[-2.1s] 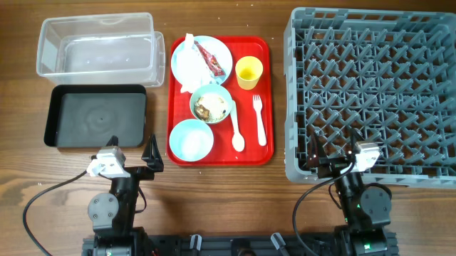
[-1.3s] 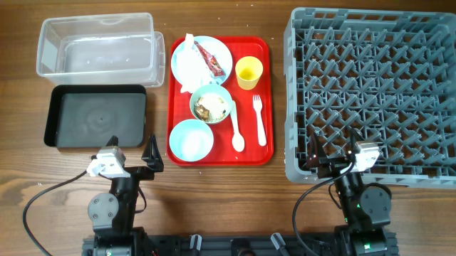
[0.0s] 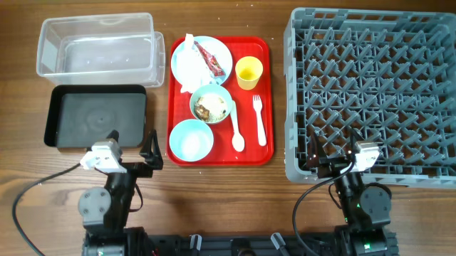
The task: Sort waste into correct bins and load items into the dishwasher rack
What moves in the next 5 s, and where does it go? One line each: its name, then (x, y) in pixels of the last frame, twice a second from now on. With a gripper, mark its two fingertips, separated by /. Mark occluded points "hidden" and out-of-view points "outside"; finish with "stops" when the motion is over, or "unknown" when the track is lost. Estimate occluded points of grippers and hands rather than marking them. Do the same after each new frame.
red wrapper: (210, 60) (210, 60) (210, 60) (209, 61) (198, 63) (164, 53) (129, 42) hidden (129, 42) stops
crumpled white napkin: (192, 67) (192, 67) (192, 67) (192, 69) (186, 70) (152, 64) (118, 57) stops
green bowl: (211, 104) (211, 104) (211, 104) (211, 104) (211, 104) (211, 104) (211, 104) (211, 104) (211, 104) (212, 106) (158, 102)
white rice: (212, 106) (212, 106) (212, 106) (212, 106) (212, 106) (212, 106) (212, 106) (212, 106) (212, 106) (214, 108) (159, 102)
brown food scrap: (202, 112) (202, 112) (202, 112) (202, 112) (202, 112) (202, 112) (202, 112) (202, 112) (202, 112) (204, 114) (152, 109)
robot's left gripper: (117, 131)/(153, 129) (131, 65)/(169, 57) (175, 45)/(207, 36) (189, 65)/(217, 58) (203, 64)/(203, 64) (114, 14)/(114, 14) (98, 38)/(121, 23) (144, 61)/(175, 52) (228, 108)/(246, 109) (234, 108)/(235, 108) (183, 78)/(183, 78)

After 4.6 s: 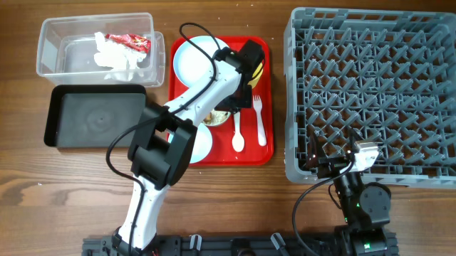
green bowl: (212, 106) (145, 101) (106, 107) (97, 101) (93, 98) (155, 100) (201, 103) (207, 105) stops
white rice: (214, 109) (145, 101) (98, 119) (99, 123) stops
brown food scrap: (204, 114) (139, 108) (100, 122) (90, 132) (82, 139) (82, 139) (82, 139) (82, 139) hidden hidden hidden
robot's left gripper: (232, 110)/(232, 110) (171, 83)/(171, 83) (110, 94)/(110, 94) (82, 87)/(82, 87) (79, 88)/(79, 88) (179, 78)/(179, 78) (209, 98)/(209, 98) (218, 103)/(225, 105) (188, 85)/(217, 86) (155, 51)/(192, 49) (185, 43)/(218, 42)

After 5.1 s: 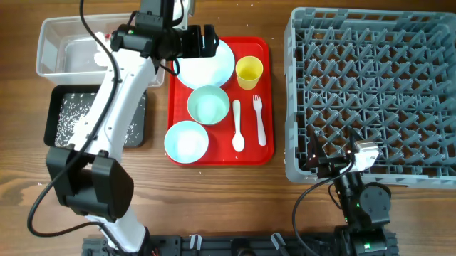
yellow cup: (249, 73) (249, 73) (250, 71) (251, 64) (237, 51) (232, 49) (239, 64) (262, 82) (308, 105) (324, 125) (321, 142)
robot's left gripper: (185, 44)/(219, 42) (212, 66)/(237, 67) (236, 65)/(251, 67) (236, 64)/(236, 64) (223, 54)/(223, 54) (217, 63)/(217, 63) (232, 81)/(232, 81) (230, 83)/(234, 70) (182, 74)/(204, 66) (171, 73)/(194, 67) (170, 70)/(195, 62)
robot's right gripper: (312, 131)/(348, 127) (312, 131)/(348, 127) (312, 131)/(348, 127) (318, 125)/(353, 120) (284, 88)/(313, 73) (260, 65)/(277, 44) (241, 84)/(243, 59) (253, 70)/(255, 54) (302, 89)/(319, 94) (315, 130)/(340, 135) (312, 143)/(336, 147)

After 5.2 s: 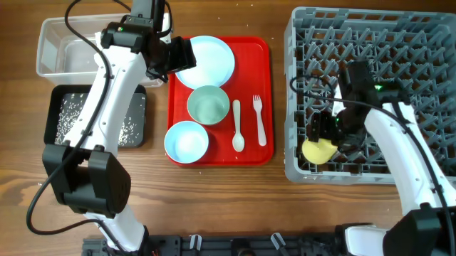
green bowl: (208, 105) (208, 105) (208, 105) (208, 105) (210, 101) (268, 63) (342, 16) (336, 25) (325, 35) (311, 57) (311, 58)
yellow cup: (319, 149) (313, 159) stops
robot's left gripper: (170, 68)/(195, 61) (170, 67)/(195, 60) (131, 67)/(158, 53) (105, 78)/(136, 58) stops
robot's right gripper: (310, 138)/(338, 142) (304, 98)/(333, 101) (225, 70)/(251, 66) (222, 99)/(231, 98) (221, 100)/(222, 100) (319, 38)/(319, 38) outside (341, 8)/(341, 7) (302, 21)/(316, 3) (238, 65)/(265, 39) (193, 147)/(208, 143)

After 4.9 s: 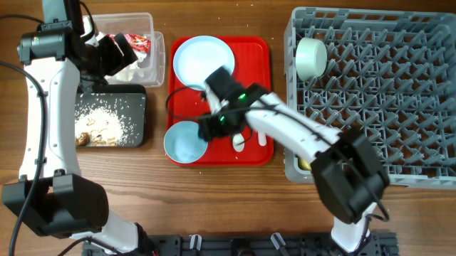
light blue bowl: (186, 142) (193, 138) hidden hidden (342, 82) (330, 104) (345, 66) (332, 82) (323, 91) (317, 97) (312, 101)
robot's right gripper: (197, 137)/(214, 132) (215, 132)/(215, 132) (312, 57)/(312, 57) (363, 65)/(363, 65) (351, 72)/(351, 71) (351, 83)/(351, 83) (354, 56)/(354, 56) (334, 76)/(334, 76) (307, 114)/(324, 93) (231, 88)/(265, 68) (210, 74)/(226, 74)

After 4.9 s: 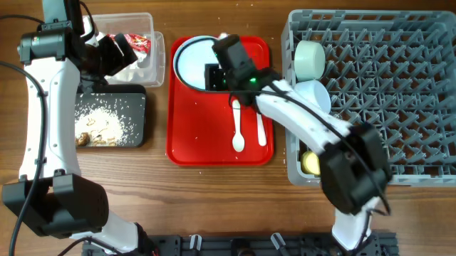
light blue plate: (204, 63) (204, 63) (196, 90) (262, 28) (347, 49) (354, 67) (352, 71) (353, 74) stops
white plastic spoon: (237, 127) (237, 127) (237, 127) (237, 127) (237, 127) (237, 127) (237, 127) (237, 127) (240, 123) (254, 107) (269, 90)
robot's right gripper: (202, 70)/(221, 69) (223, 74)/(233, 76) (223, 89)/(223, 89) outside (392, 26)/(392, 25) (378, 45)/(382, 43) (321, 47)/(362, 42) (236, 90)/(260, 89) (234, 126)/(250, 127) (226, 131)/(236, 131) (239, 130)/(240, 130)

